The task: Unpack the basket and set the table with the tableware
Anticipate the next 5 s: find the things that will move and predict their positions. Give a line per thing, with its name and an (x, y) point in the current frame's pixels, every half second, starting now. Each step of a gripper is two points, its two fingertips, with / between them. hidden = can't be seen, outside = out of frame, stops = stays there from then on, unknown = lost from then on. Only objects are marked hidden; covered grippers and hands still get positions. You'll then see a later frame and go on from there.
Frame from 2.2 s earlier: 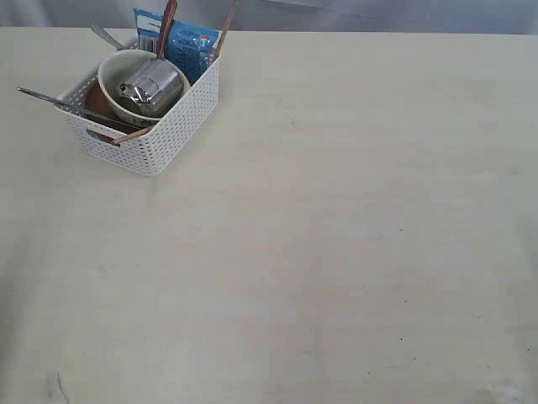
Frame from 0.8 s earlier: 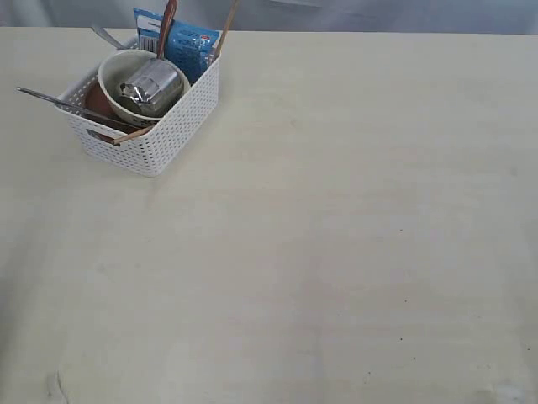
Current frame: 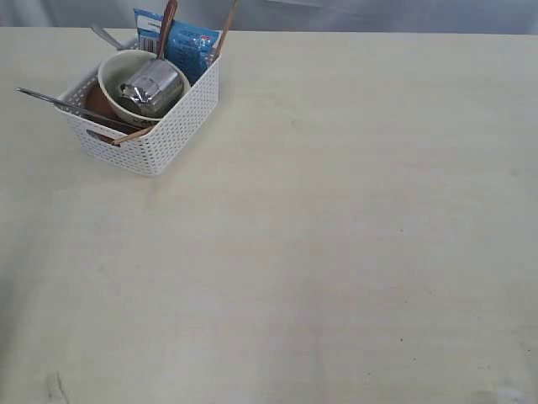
robot's right gripper: outside outside outside (315, 9)/outside (291, 9)/(325, 10) outside/(295, 4) outside (248, 8)/(267, 18) (248, 9)/(267, 20) (249, 14)/(267, 26) (266, 27)/(286, 38)

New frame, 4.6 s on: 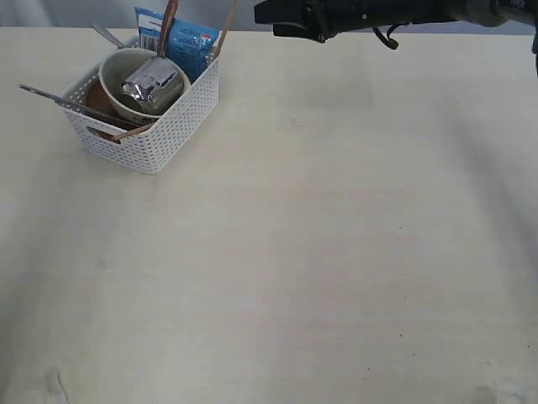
wooden chopstick: (222, 40) (222, 40) (222, 40) (222, 40) (222, 40) (222, 40) (222, 40) (222, 40) (222, 40) (213, 35) (189, 28)
robot's left gripper: outside outside outside outside outside outside outside (219, 5)/(260, 18) (235, 13)/(250, 19) outside outside
robot's right gripper: (252, 15)/(270, 28) (267, 27)/(286, 38) (268, 30)/(288, 40) (274, 32)/(293, 42) (275, 40)/(294, 49) (275, 41)/(294, 49) (275, 41)/(294, 49) (275, 41)/(294, 49) (275, 41)/(294, 49) (275, 41)/(294, 49) (277, 29)/(295, 39)

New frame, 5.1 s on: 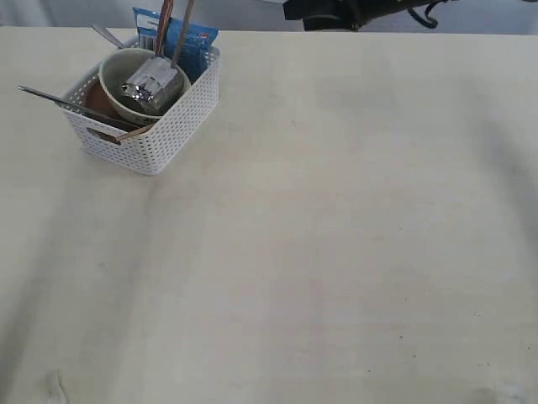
wooden chopstick: (184, 26) (183, 39) (191, 57) (194, 60) (190, 59) (208, 65) (307, 108) (389, 174) (420, 204) (419, 207) (421, 222)
robot's left gripper: outside outside outside outside outside outside outside outside (207, 1)/(207, 1) stops
robot's right gripper: (279, 16)/(297, 26) outside (198, 11)/(218, 19) (156, 33)/(178, 35) (171, 40)/(173, 41) (170, 38)/(173, 39) (303, 108)/(307, 107) (413, 173)/(418, 173) (412, 214)/(417, 214) (410, 213)/(415, 213) (406, 224)/(423, 225)

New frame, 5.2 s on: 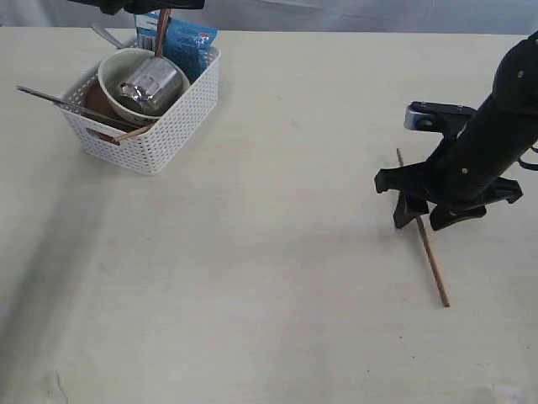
wooden chopstick: (422, 227) (437, 229) (439, 230) stops
reddish-brown wooden spoon: (159, 46) (159, 46) (159, 46) (159, 46) (158, 47) (157, 47) (155, 48) (150, 40) (143, 29) (142, 35) (148, 53)
robot's left gripper: (208, 2)/(208, 2) (196, 6)/(196, 6) outside outside outside (154, 5)/(190, 8) (169, 11)/(179, 12) outside outside outside outside
robot's right gripper: (396, 223)/(432, 225) (391, 200)/(427, 202) (385, 108)/(421, 108) (395, 64)/(431, 60) (396, 64)/(432, 60) (396, 63)/(432, 59) (396, 60)/(432, 57) (397, 58)/(433, 55) (397, 57)/(433, 54) (397, 57)/(433, 54) (367, 74)/(402, 64)

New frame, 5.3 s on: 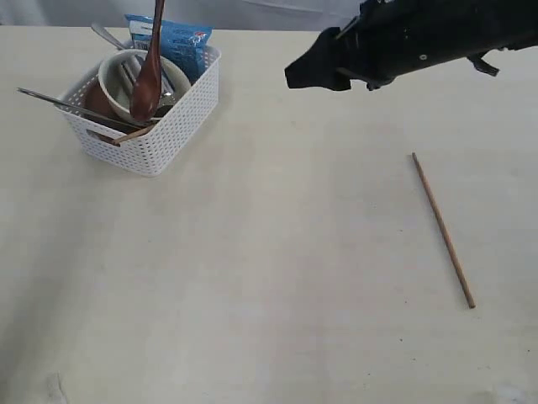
reddish-brown wooden spoon: (151, 66) (147, 65) (149, 67) (132, 56) (136, 56) (135, 56) (160, 50) (274, 65) (411, 158) (411, 229) (412, 242)
robot's right gripper: (289, 80)/(319, 74) (210, 24)/(245, 25) (156, 19)/(197, 13) (150, 29)/(201, 16) (103, 22)/(157, 9) (113, 19)/(139, 11) (129, 14)/(136, 13) (247, 29)/(253, 28) (394, 145)/(397, 147) (395, 221)/(399, 223) (398, 232)/(402, 233)

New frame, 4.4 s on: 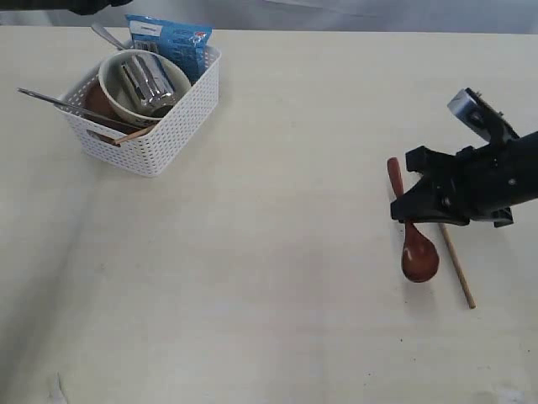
reddish-brown wooden spoon: (411, 226) (413, 240) (409, 248) (404, 250) stops
robot's left gripper: outside outside outside outside outside outside (134, 76)/(161, 81) (115, 123)/(142, 132) (116, 130)/(142, 139) (117, 140)/(143, 148) (127, 142)/(132, 144)
robot's right gripper: (394, 214)/(398, 216) (398, 229)/(402, 231) (397, 238)/(401, 240) (383, 226)/(406, 239) (407, 147)/(434, 158) (424, 77)/(452, 84) (425, 68)/(453, 71) (418, 73)/(445, 77) stops

